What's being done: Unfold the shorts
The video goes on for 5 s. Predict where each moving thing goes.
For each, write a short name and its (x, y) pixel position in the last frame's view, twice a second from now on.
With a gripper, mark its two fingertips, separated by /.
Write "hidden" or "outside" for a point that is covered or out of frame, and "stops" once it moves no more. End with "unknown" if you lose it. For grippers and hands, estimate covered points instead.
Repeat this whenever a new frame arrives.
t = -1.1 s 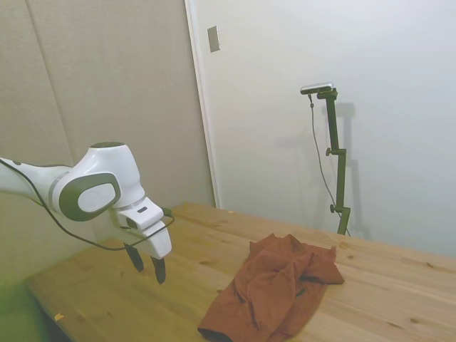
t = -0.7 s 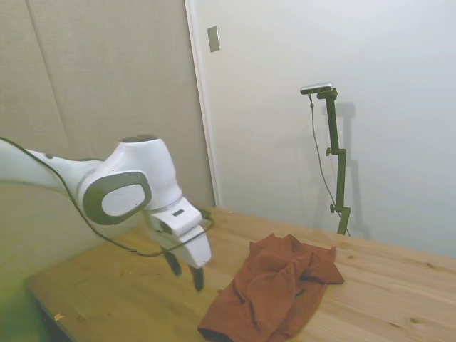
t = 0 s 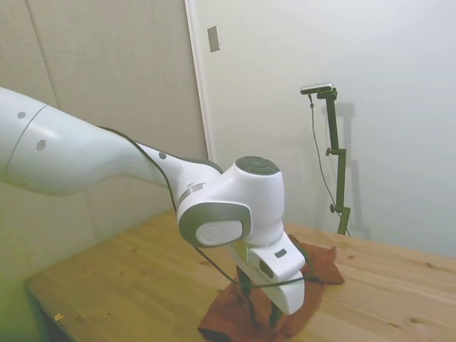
rust-brown shorts: (271, 292) (271, 292) (269, 293) (268, 292) (264, 291) (257, 288) (249, 287) stops
gripper: (274, 323)/(251, 296) (271, 340)/(248, 307) (261, 336)/(237, 305) (257, 326)/(243, 309) (240, 292)/(238, 289) (207, 260)/(207, 260) (177, 262)/(176, 262) (180, 261)/(169, 260) (246, 253)/(226, 245) (292, 267)/(273, 249) (299, 286)/(287, 265)

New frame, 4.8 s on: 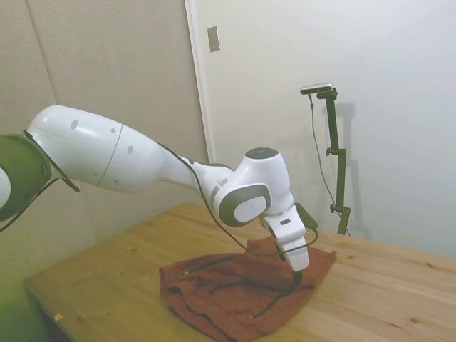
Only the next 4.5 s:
rust-brown shorts: (247, 287) (247, 287) (247, 287) (247, 287) (247, 287) (247, 282) (245, 278) (242, 275) stops
gripper: (298, 279)/(286, 259) (299, 288)/(288, 266) (296, 287)/(288, 271) (293, 280)/(289, 272) (282, 260)/(282, 259) (250, 224)/(250, 224) (237, 213)/(237, 213) (217, 215)/(217, 215) (212, 215)/(211, 214) (204, 199)/(196, 194)

